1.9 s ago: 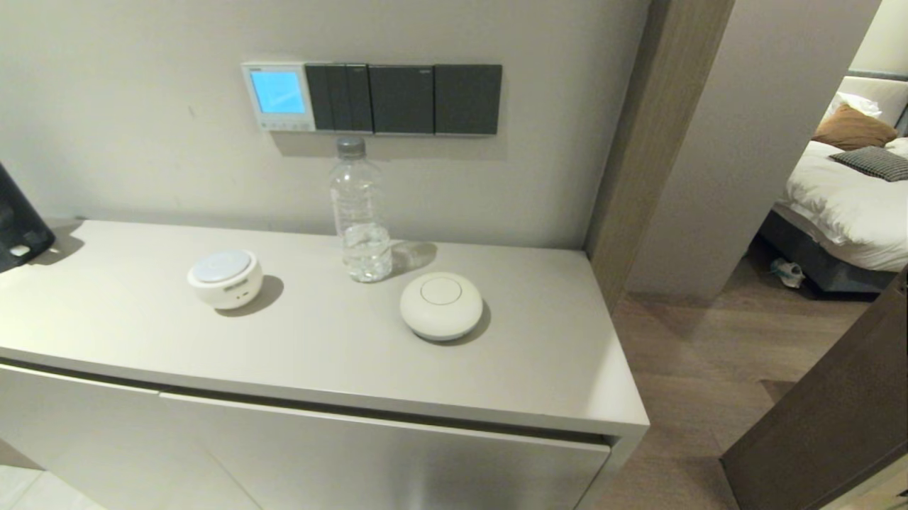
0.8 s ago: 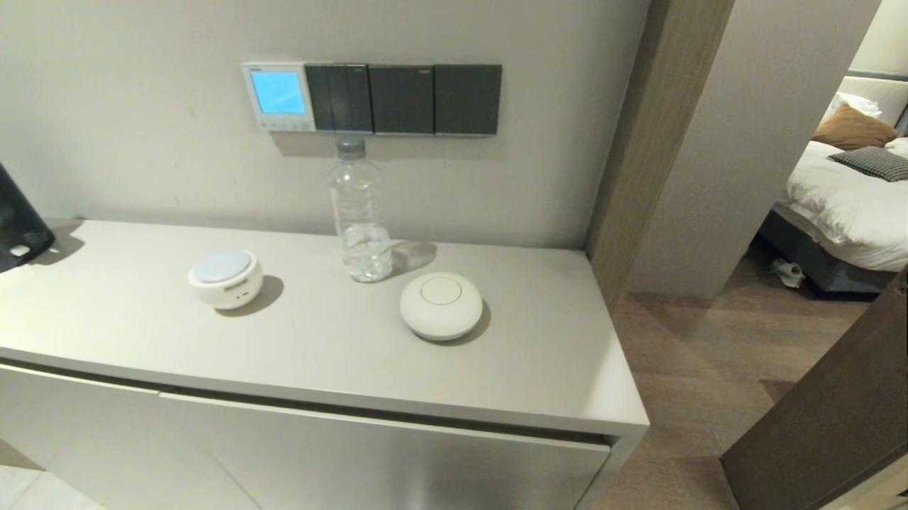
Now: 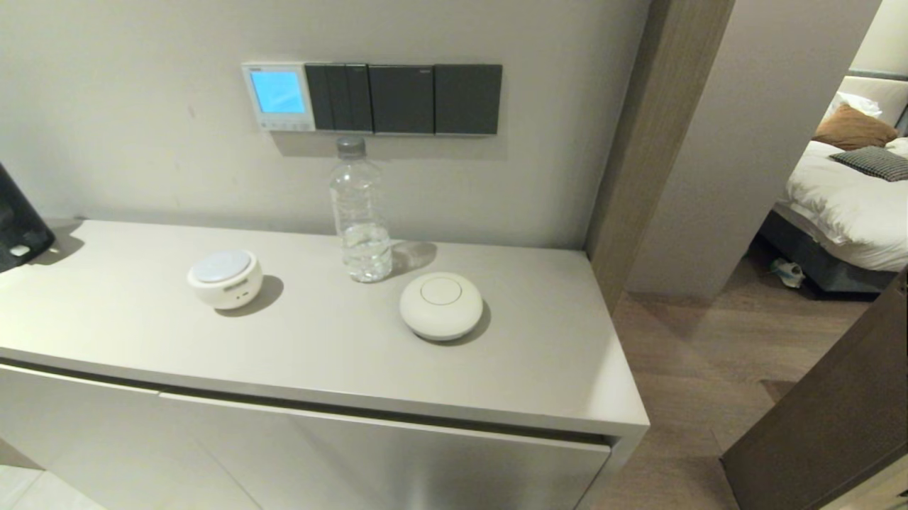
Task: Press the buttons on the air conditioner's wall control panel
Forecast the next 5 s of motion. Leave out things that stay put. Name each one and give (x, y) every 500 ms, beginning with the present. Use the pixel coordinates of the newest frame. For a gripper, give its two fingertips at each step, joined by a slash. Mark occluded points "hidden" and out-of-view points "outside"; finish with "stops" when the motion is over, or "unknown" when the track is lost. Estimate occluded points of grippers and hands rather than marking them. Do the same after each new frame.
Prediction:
black robot gripper: outside (199, 103)/(201, 109) (271, 108)/(274, 113) (297, 121)/(300, 125) (302, 126)/(305, 130) (304, 126)/(307, 130) (306, 126)/(309, 130) (304, 124)/(307, 128) (301, 120)/(304, 125) (297, 117)/(300, 121) (293, 117)/(296, 122)

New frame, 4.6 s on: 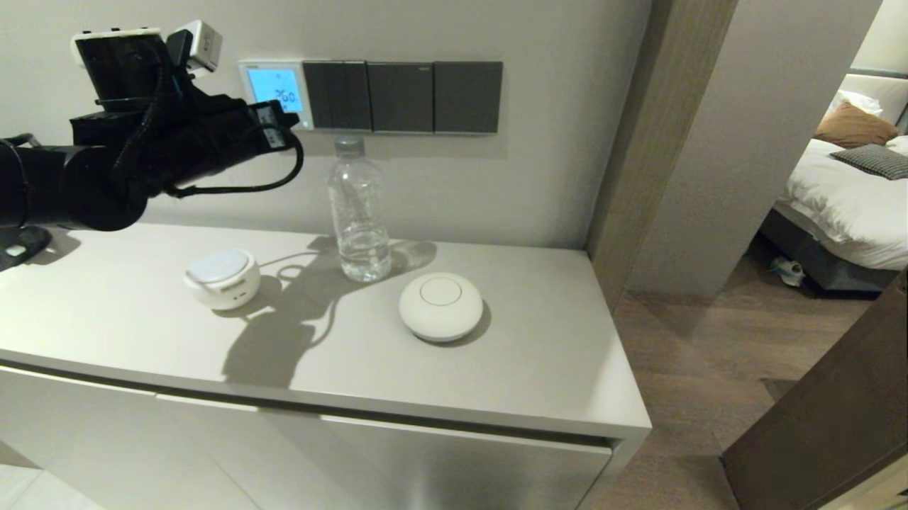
black robot gripper: (297, 116)/(299, 120) (292, 117)/(295, 122) (287, 118)/(290, 124) (281, 119)/(283, 125) (271, 120)/(274, 125) (274, 123)/(277, 129) (274, 123)/(277, 129) (276, 124)/(279, 130) (280, 126)/(283, 131) (282, 126)/(285, 130) (287, 132)/(289, 136)

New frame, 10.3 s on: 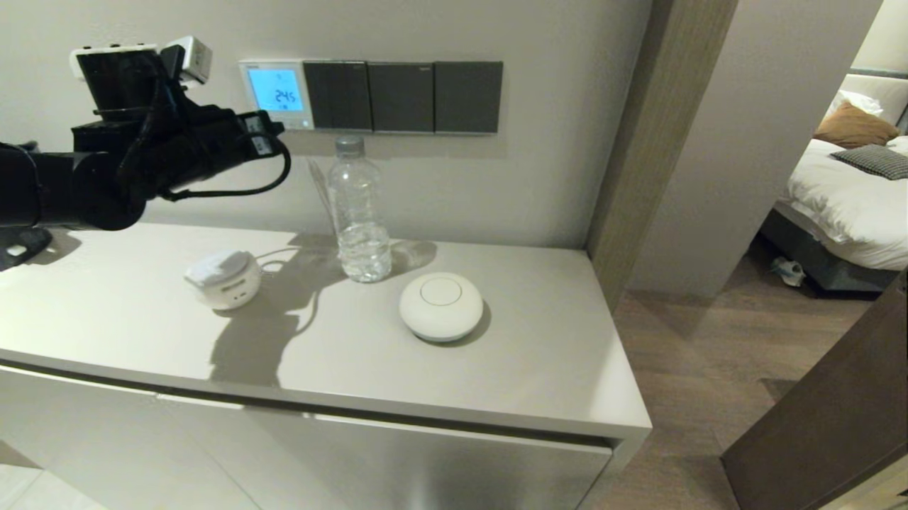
black robot gripper: (282, 125)/(285, 129) (283, 125)/(286, 130) (284, 125)/(287, 131) (285, 127)/(288, 132) (279, 123)/(282, 128) (256, 118)/(259, 124) (206, 150)/(210, 155) (147, 280)/(150, 286) (139, 379)/(142, 386) (107, 448)/(111, 455) outside

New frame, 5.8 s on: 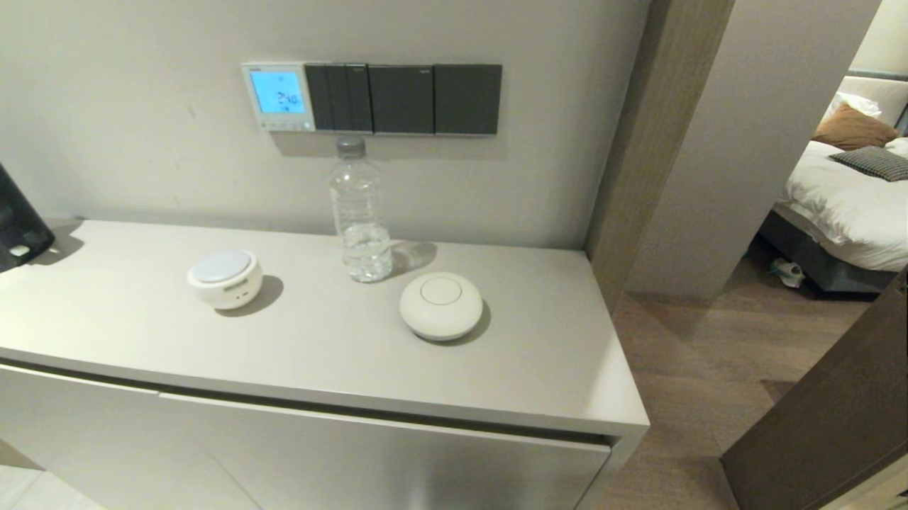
black robot gripper: outside outside outside outside outside outside outside outside (100, 76)/(105, 85) (226, 83)/(229, 89) (290, 107)/(293, 113)

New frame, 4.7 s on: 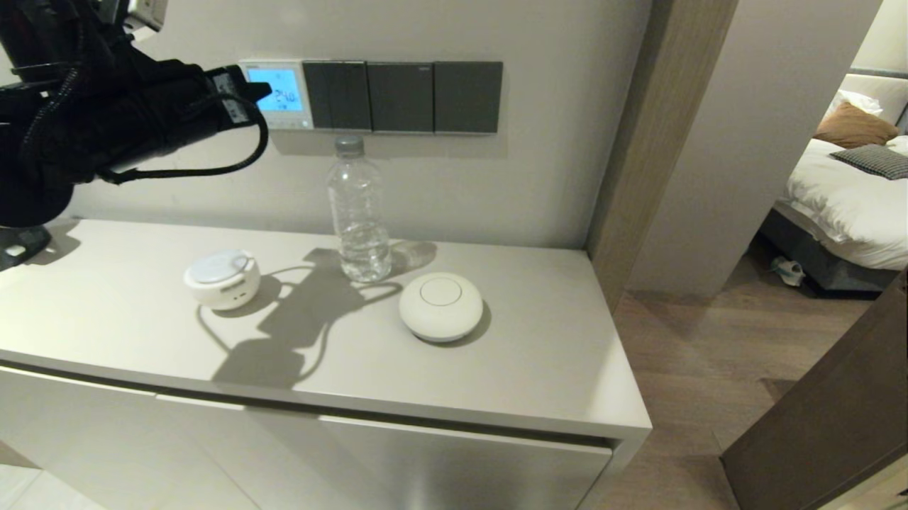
black robot gripper: (268, 85)/(271, 91) (300, 117)/(303, 123) (305, 123)/(308, 129) (309, 126)/(312, 132) (306, 125)/(309, 130) (303, 123)/(306, 129) (299, 119)/(302, 125) (268, 100)/(271, 106) (204, 168)/(207, 175) (128, 297)/(132, 305) (77, 421)/(82, 429)

